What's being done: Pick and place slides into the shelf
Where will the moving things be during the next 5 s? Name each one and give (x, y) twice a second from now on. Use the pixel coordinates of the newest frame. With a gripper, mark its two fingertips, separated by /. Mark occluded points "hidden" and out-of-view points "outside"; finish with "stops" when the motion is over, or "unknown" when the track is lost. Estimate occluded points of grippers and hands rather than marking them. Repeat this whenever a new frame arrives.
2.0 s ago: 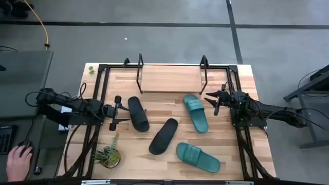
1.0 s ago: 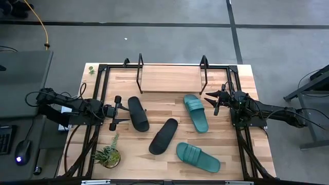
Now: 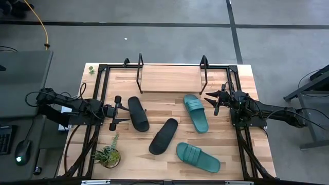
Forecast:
robot's left gripper: (132, 112)/(130, 120) (132, 112)/(130, 120) (132, 112)/(130, 120) (132, 112)/(130, 120) (131, 110)/(130, 118) (129, 106)/(129, 114) (128, 103)/(128, 111) (126, 98)/(126, 106) (124, 94)/(123, 101) (124, 92)/(123, 98) (124, 91)/(123, 98)
robot's right gripper: (204, 98)/(205, 94) (204, 98)/(205, 94) (204, 98)/(205, 94) (204, 98)/(205, 94) (204, 98)/(205, 94) (204, 98)/(205, 94) (204, 98)/(205, 94) (205, 96)/(206, 92) (211, 96)/(211, 91) (203, 96)/(204, 91) (198, 102)/(200, 97)

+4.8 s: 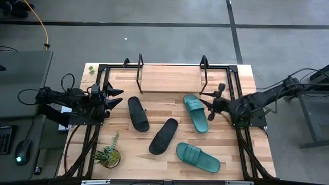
teal slide sandal: (196, 113) (196, 113) (196, 113) (196, 113) (196, 113) (196, 113) (196, 113) (193, 115) (189, 111) (188, 97) (187, 82)
robot's right gripper: (199, 99)/(200, 94) (196, 108)/(198, 104) (198, 113)/(199, 106) (200, 112)/(201, 105) (195, 110)/(197, 103) (195, 107)/(196, 102) (195, 106)/(196, 106) (193, 107)/(193, 107) (190, 102)/(190, 102) (191, 85)/(191, 85) (189, 73)/(189, 73)

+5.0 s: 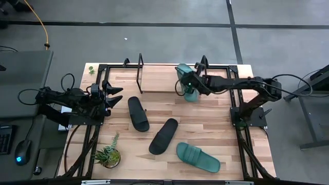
teal slide sandal: (187, 82) (190, 80) (192, 79) stops
robot's right gripper: (189, 73)/(189, 73) (191, 70)/(191, 70) (193, 70)/(193, 70) (196, 68)/(196, 68) (196, 70)/(196, 70) (195, 72)/(196, 69) (195, 75)/(197, 69) (191, 78)/(193, 72) (184, 91)/(186, 85) (184, 115)/(184, 108) (191, 138)/(190, 131)

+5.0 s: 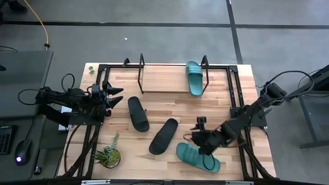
teal slide sandal: (198, 157) (198, 157) (198, 157) (198, 157) (197, 157) (198, 157) (197, 147) (194, 132) (189, 112) (184, 90) (179, 80)
robot's right gripper: (191, 138)/(190, 131) (199, 153)/(198, 146) (200, 156)/(199, 149) (199, 154)/(198, 147) (195, 151)/(194, 146) (194, 147)/(193, 145) (195, 139)/(195, 139) (193, 121)/(193, 121) (187, 100)/(187, 100) (186, 79)/(186, 79) (183, 71)/(183, 71)

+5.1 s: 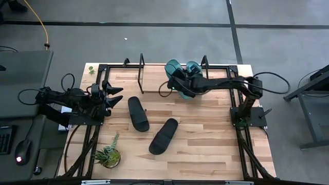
robot's right gripper: (183, 69)/(183, 69) (183, 68)/(183, 68) (183, 69)/(183, 69) (183, 70)/(183, 70) (183, 70)/(184, 69) (182, 72)/(186, 69) (176, 73)/(180, 69) (163, 77)/(165, 71) (165, 77)/(166, 71) (169, 77)/(170, 72) (168, 76)/(170, 71)

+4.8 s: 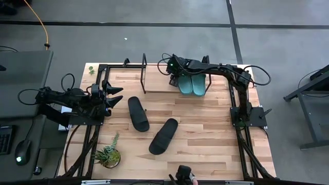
robot's left gripper: (123, 89)/(124, 96) (123, 89)/(124, 96) (123, 89)/(124, 96) (123, 89)/(124, 96) (123, 89)/(124, 96) (124, 89)/(124, 96) (123, 88)/(124, 95) (123, 88)/(124, 95) (123, 87)/(124, 94) (124, 91)/(125, 97) (131, 99)/(130, 106)
robot's right gripper: (172, 76)/(174, 71) (161, 82)/(162, 76) (160, 105)/(160, 100) (160, 121)/(159, 116) (161, 124)/(161, 118) (165, 118)/(165, 112) (178, 116)/(177, 109) (182, 111)/(182, 105) (177, 118)/(177, 114) (169, 134)/(169, 129) (171, 141)/(171, 137)

